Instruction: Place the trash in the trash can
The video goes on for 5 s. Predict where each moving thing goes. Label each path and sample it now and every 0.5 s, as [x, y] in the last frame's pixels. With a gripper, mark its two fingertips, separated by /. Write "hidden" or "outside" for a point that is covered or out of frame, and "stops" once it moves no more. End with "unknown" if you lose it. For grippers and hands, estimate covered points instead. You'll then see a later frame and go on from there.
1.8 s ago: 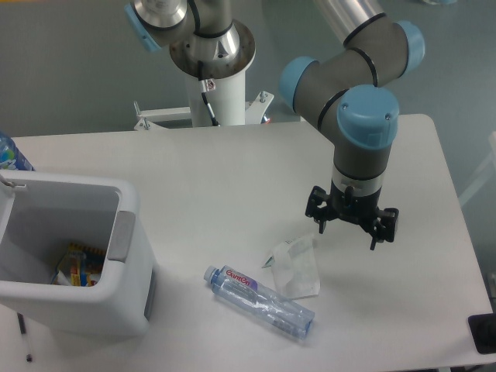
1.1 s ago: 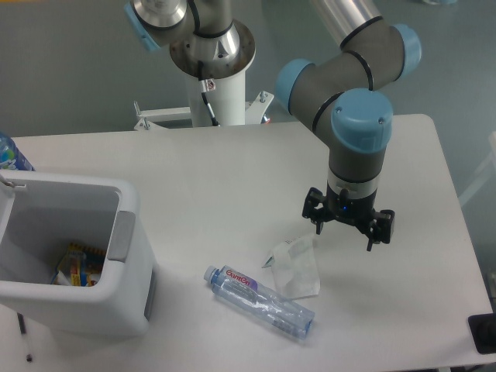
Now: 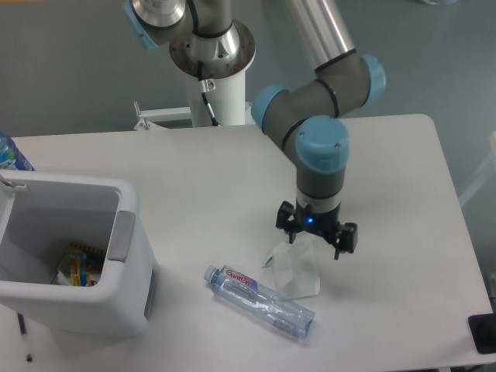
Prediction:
white plastic wrapper: [295, 267] [295, 267] [295, 266] [294, 268] [299, 275] [311, 284] [297, 285] [274, 284] [185, 267] [111, 249] [71, 250]
gripper: [336, 254]/[294, 239] [318, 266]/[279, 249] [298, 269]/[268, 254] [275, 265]/[275, 265] [284, 260]/[284, 260] [296, 271]/[296, 271] [293, 282]/[293, 282] [256, 271]/[256, 271] [158, 261]/[158, 261] [92, 228]/[92, 228] [56, 228]/[31, 215]

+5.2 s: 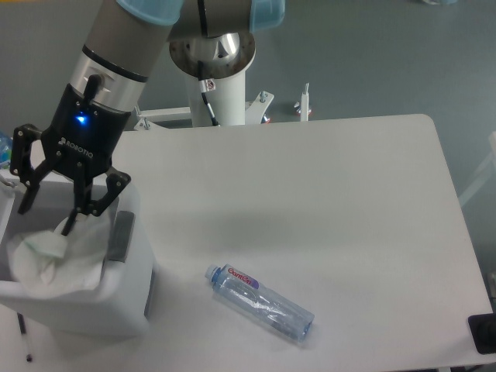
white plastic wrapper: [62, 257] [95, 267] stops
gripper: [79, 232]/[17, 201] [125, 237]/[59, 210] [193, 262]/[129, 242] [279, 290]/[228, 295] [294, 288]/[252, 304] [306, 293]/[274, 322] [310, 296]/[283, 330] [303, 303]/[275, 336] [304, 306]/[278, 339] [302, 320]/[288, 341] [303, 321]/[290, 340]

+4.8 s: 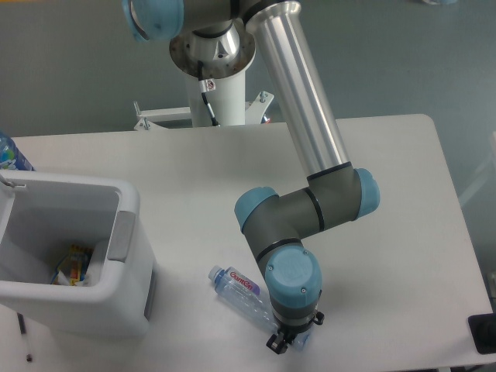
clear plastic bottle: [261, 307] [263, 306] [264, 315] [249, 321] [208, 313] [142, 289] [105, 269] [75, 253] [56, 260] hidden hidden
gripper: [302, 321]/[289, 341] [303, 320]/[290, 339] [312, 328]/[298, 348] [299, 343]/[282, 363] [267, 337]/[242, 352] [178, 315]/[141, 321] [127, 294]/[84, 294] [107, 280]/[61, 276] [67, 290]/[20, 280] [86, 287]/[11, 268] [195, 279]/[127, 268]

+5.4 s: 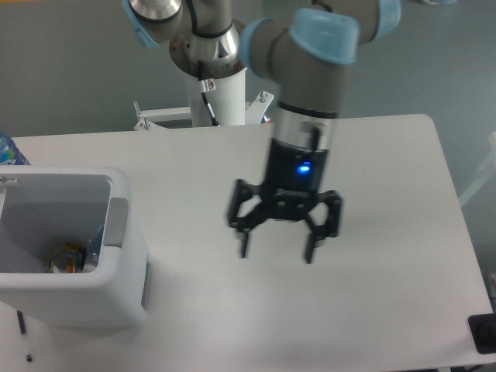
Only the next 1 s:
gripper: [308, 259]/[249, 254] [375, 251]/[320, 244] [407, 243]/[355, 236]

